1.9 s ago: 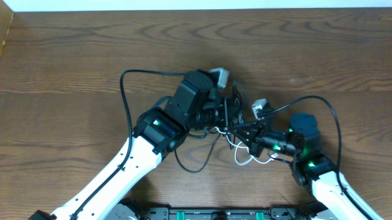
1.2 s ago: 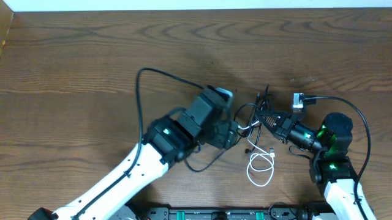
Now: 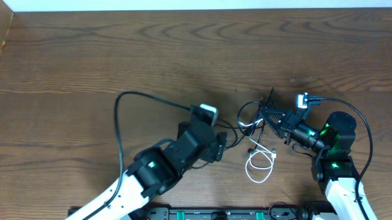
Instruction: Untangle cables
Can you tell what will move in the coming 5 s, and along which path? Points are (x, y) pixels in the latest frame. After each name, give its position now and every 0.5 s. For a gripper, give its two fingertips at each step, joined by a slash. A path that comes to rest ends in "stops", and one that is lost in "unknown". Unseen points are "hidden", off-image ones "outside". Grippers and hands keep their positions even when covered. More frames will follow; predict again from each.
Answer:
white cable: (258, 153) (253, 154) (249, 154) (245, 153) (240, 148) (233, 143) (235, 141) (241, 141) (241, 139) (218, 125) (227, 131)
black cable bundle: (248, 124) (248, 125) (247, 127) (245, 127) (242, 125) (236, 123) (233, 123) (231, 125) (226, 122) (210, 104) (222, 110)
robot's left gripper: (202, 127)/(226, 135) (210, 127)/(233, 134) (227, 126)/(249, 135) (244, 130)/(245, 130) (214, 120)/(215, 120) (217, 121)/(219, 122) (226, 130)/(227, 130) (236, 134)/(237, 134) (201, 122)/(202, 122) (198, 107)/(199, 107) (217, 115)/(218, 115)
robot's right gripper: (261, 111)/(261, 111) (261, 112)/(261, 112) (261, 111)/(261, 111) (259, 114)/(259, 114) (259, 113)/(259, 116) (257, 114)/(260, 113) (258, 118)/(262, 116) (261, 117)/(261, 117) (296, 119)/(296, 119) (269, 123)/(276, 126) (239, 139)/(248, 130)

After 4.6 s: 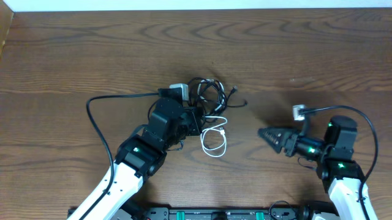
white cable: (213, 122) (230, 133) (232, 139) (237, 135) (239, 135) (239, 135) (240, 135) (241, 125) (265, 109) (245, 121) (242, 117)
black cable bundle: (207, 100) (225, 112) (225, 119) (211, 133) (211, 132) (213, 131) (216, 130) (218, 134) (218, 134) (219, 132) (220, 123)
robot's left gripper: (201, 109)/(202, 109) (219, 117)/(220, 117) (219, 125)/(220, 125) (200, 135)/(201, 135) (201, 132)/(203, 132) (213, 130)/(214, 130) (215, 132)/(216, 132) (210, 139)/(211, 140) (209, 140)/(210, 140) (209, 138)/(210, 138) (215, 125)/(216, 125)
robot's right gripper: (259, 131)/(266, 129) (238, 139)/(246, 130) (237, 125)/(237, 125) (275, 100)/(275, 100) (253, 119)/(256, 117) (224, 132)/(229, 133) (224, 127)/(224, 127) (230, 109)/(230, 109) (304, 76)/(304, 76) (386, 39)/(386, 39) (273, 89)/(278, 91)

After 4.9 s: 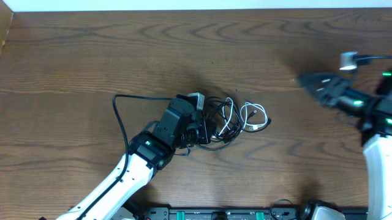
white cable: (243, 117) (242, 117) (241, 117) (240, 117) (240, 118) (241, 118) (240, 118) (236, 117) (231, 116) (234, 115) (238, 111)
black cable bundle: (221, 123) (219, 122) (219, 122) (219, 128) (218, 132) (218, 131) (216, 130) (208, 128) (200, 127) (201, 124) (199, 124)
robot's left gripper: (215, 125)/(216, 125) (213, 122)/(214, 122) (213, 122)/(214, 122) (200, 130)/(221, 127) (200, 129)/(222, 126) (200, 129)/(222, 126) (200, 129)/(222, 126) (147, 118)/(167, 107) (138, 133)/(155, 117) (144, 138)/(161, 121) (144, 138)/(161, 121)
robot's right gripper: (295, 79)/(297, 82) (233, 110)/(243, 110) (220, 114)/(220, 114) (233, 101)/(233, 101) (226, 115)/(238, 123) (226, 100)/(226, 100) (247, 94)/(250, 97) (212, 115)/(223, 117) (197, 120)/(197, 120) (194, 99)/(194, 99) (217, 110)/(217, 110)

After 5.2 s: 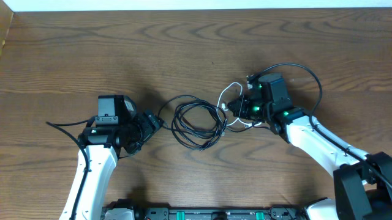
white cable: (239, 109) (259, 98) (258, 99) (307, 75) hidden (388, 22) hidden (384, 40) (384, 38) stops
black cable bundle: (198, 123) (201, 123) (203, 123) (205, 126) (205, 126) (205, 126) (205, 126) (205, 126) (207, 124) (213, 122) (220, 121)
robot's left gripper: (145, 137)/(162, 121) (165, 124)/(185, 114) (182, 128)/(184, 127) (183, 128)/(183, 128) (182, 128)/(183, 128) (182, 128)/(183, 128) (182, 128)/(183, 128) (182, 128)/(183, 128) (186, 125)/(187, 124) (197, 111)/(198, 111) (210, 105)/(211, 105)
robot's right gripper: (229, 104)/(229, 104) (265, 98)/(265, 98) (266, 99)/(266, 99) (341, 48)/(341, 48) outside outside outside outside outside (336, 47)/(360, 70) (251, 98)/(276, 106)

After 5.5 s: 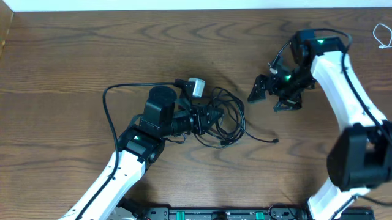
black cable bundle: (227, 119) (230, 117) (239, 113) (244, 106) (237, 104) (241, 106) (238, 115) (235, 123) (233, 131) (232, 134) (232, 134)
robot's left gripper: (223, 111)/(223, 111) (230, 109)/(231, 110) (230, 113)/(231, 114) (191, 134)/(195, 134) (185, 124)/(205, 122) (207, 125)/(224, 131) (208, 112)/(220, 116) (218, 107)/(219, 107) (211, 123)/(212, 123) (207, 120)/(208, 120) (206, 120)/(207, 120)
robot's right gripper: (250, 100)/(273, 108) (250, 105)/(271, 110) (248, 114)/(248, 114) (284, 103)/(284, 103) (256, 100)/(256, 100) (256, 101)/(256, 101) (254, 113)/(254, 113) (254, 118)/(254, 118) (280, 125)/(285, 129) (261, 116)/(272, 118) (230, 117)/(237, 115)

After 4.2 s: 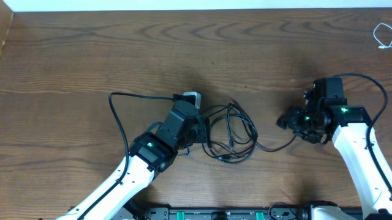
black cable bundle: (232, 134) (232, 134) (232, 134) (232, 134) (232, 131) (232, 131) (235, 133) (229, 134) (224, 134) (221, 135) (213, 137)
robot's left gripper: (207, 121)/(208, 121) (206, 120)/(207, 120) (206, 120)/(207, 120) (206, 120)/(207, 120) (206, 120)/(207, 120) (206, 120)/(207, 120) (227, 118)/(228, 119) (218, 90)/(219, 90) (185, 114)/(200, 113) (180, 118)/(196, 113) (183, 120)/(198, 116)
robot's right gripper: (277, 121)/(295, 129) (246, 115)/(256, 113) (228, 116)/(233, 115) (226, 115)/(226, 115) (249, 100)/(249, 100) (253, 70)/(253, 70) (251, 112)/(262, 114) (247, 122)/(265, 126) (230, 115)/(241, 117) (237, 121)/(246, 120) (233, 125)/(234, 125)

